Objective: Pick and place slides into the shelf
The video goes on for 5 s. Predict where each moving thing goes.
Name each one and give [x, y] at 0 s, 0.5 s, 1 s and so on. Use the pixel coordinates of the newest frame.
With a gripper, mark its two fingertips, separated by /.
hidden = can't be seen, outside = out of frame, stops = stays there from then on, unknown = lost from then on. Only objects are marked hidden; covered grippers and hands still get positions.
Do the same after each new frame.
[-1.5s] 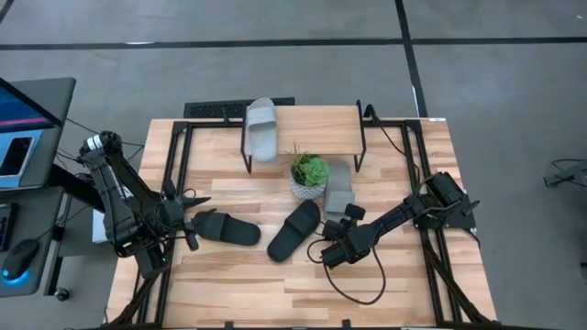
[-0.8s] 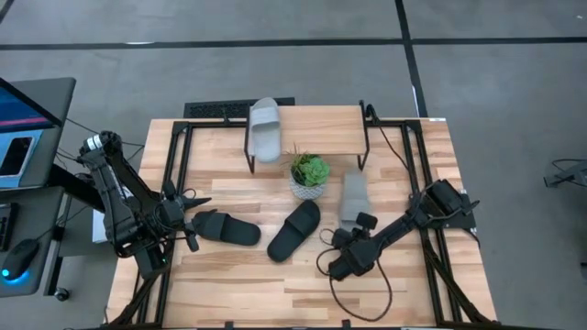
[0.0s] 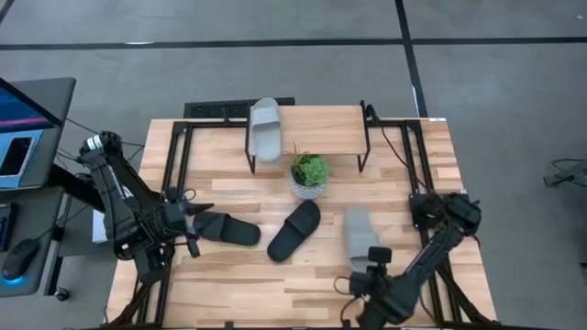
light gray slide sandal: [362, 241] [342, 251] [322, 260] [319, 288] [322, 303] [323, 304] [323, 304] [322, 308] [313, 312] [307, 316] [297, 320]
robot's left gripper: [215, 205]/[219, 214] [217, 211]/[221, 220] [222, 224]/[225, 233] [242, 251]/[239, 262] [237, 275]/[228, 283] [247, 265]/[243, 267] [247, 266]/[242, 271] [252, 251]/[249, 264] [253, 239]/[250, 252] [251, 247]/[246, 261] [273, 268]/[268, 276]
robot's right gripper: [369, 274]/[369, 273] [357, 290]/[357, 289] [348, 293]/[348, 292] [365, 318]/[364, 317] outside outside outside outside outside outside outside

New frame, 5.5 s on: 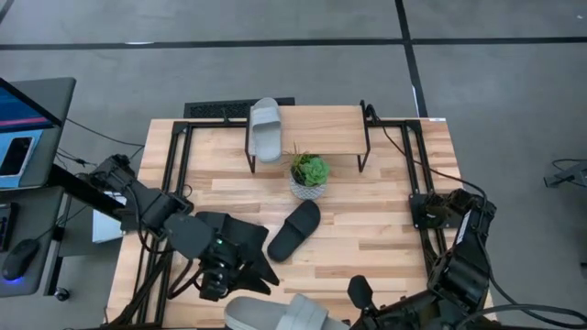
light gray slide sandal: [290, 320] [283, 313] [281, 310] [275, 306] [272, 305] [271, 305] [273, 301] [289, 254] [300, 198] [306, 158] [311, 139]
robot's left gripper: [279, 286]/[272, 293] [281, 292]/[275, 300] [282, 289]/[274, 297] [279, 295]/[271, 303] [274, 300]/[273, 300] [274, 297]/[274, 297] [278, 293]/[278, 293] [294, 251]/[294, 251] [300, 176]/[300, 176] [299, 138]/[299, 138] [311, 121]/[311, 121]
robot's right gripper: outside outside outside [323, 321]/[322, 320] [318, 317]/[318, 316] [315, 317]/[310, 303] [334, 328]/[323, 302] [360, 263]/[361, 237] [357, 255]/[361, 231] [349, 247]/[357, 228] [354, 245]/[364, 230]

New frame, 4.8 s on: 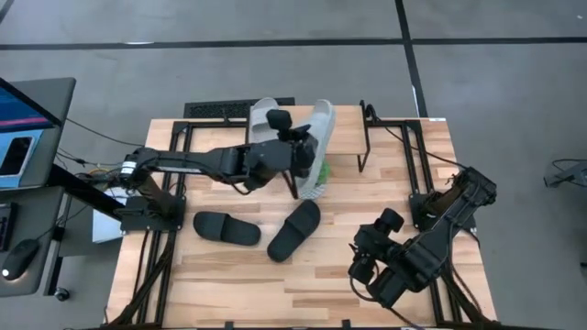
light gray slide sandal: [314, 148] [308, 127] [301, 112] [301, 111] [303, 106] [300, 93] [297, 99] [295, 109] [291, 113] [290, 116] [290, 119]
robot's left gripper: [309, 126]/[309, 126] [306, 106]/[306, 106] [297, 91]/[297, 91] [300, 94]/[300, 94] [315, 87]/[315, 87] [302, 71]/[302, 71] [305, 84]/[305, 84] [303, 89]/[303, 89] [296, 96]/[296, 96] [298, 104]/[297, 104] [298, 107]/[297, 109]

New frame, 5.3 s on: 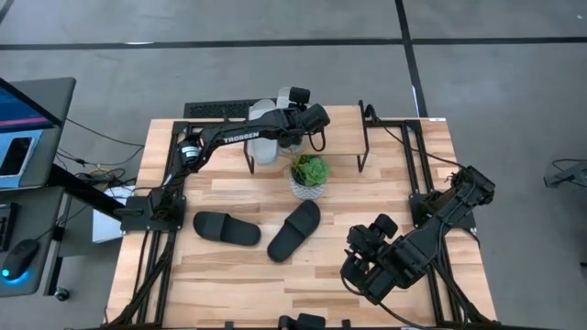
robot's left gripper: [298, 108]/[298, 110] [297, 109]/[297, 111] [296, 107]/[295, 114] [296, 104]/[294, 116] [297, 106]/[294, 117] [298, 101]/[295, 113] [271, 89]/[275, 105] [228, 117]/[236, 136] [224, 186]/[225, 205] [224, 214]/[228, 231] [235, 234]/[241, 248]

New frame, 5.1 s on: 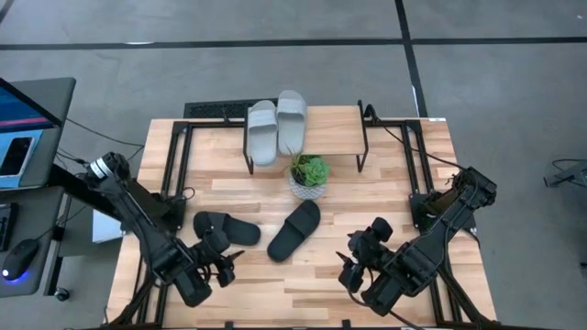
robot's left gripper: [237, 237]/[244, 250] [243, 242]/[250, 253] [250, 244]/[258, 254] [249, 229]/[258, 238] [240, 240]/[247, 244] [257, 233]/[262, 236] [257, 228]/[265, 232] [255, 238]/[264, 242] [254, 237]/[262, 241] [254, 234]/[262, 238] [257, 236]/[258, 236]
robot's right gripper: [337, 252]/[348, 236] [350, 239]/[360, 222] [353, 239]/[358, 221] [352, 232]/[355, 214] [352, 232]/[355, 214] [353, 233]/[356, 215] stops

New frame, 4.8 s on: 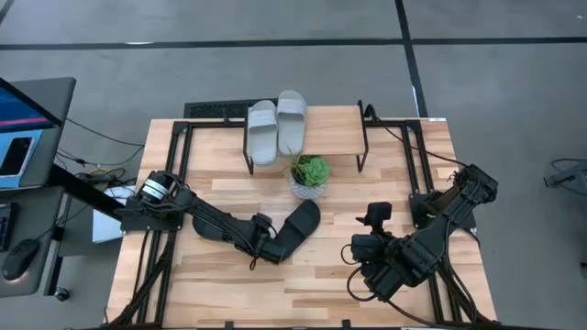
black slide sandal: [227, 228] [227, 228] [225, 230] [222, 233] [221, 231] [222, 229] [233, 221] [244, 214] [255, 207] [274, 189] [291, 157]
robot's left gripper: [257, 235]/[258, 235] [256, 237]/[257, 237] [252, 244]/[253, 244] [245, 249]/[245, 250] [239, 256]/[239, 256] [242, 250]/[242, 250] [249, 247]/[249, 247] [256, 245]/[256, 245] [262, 240]/[262, 240] [276, 230]/[276, 230] [287, 196]/[287, 196]

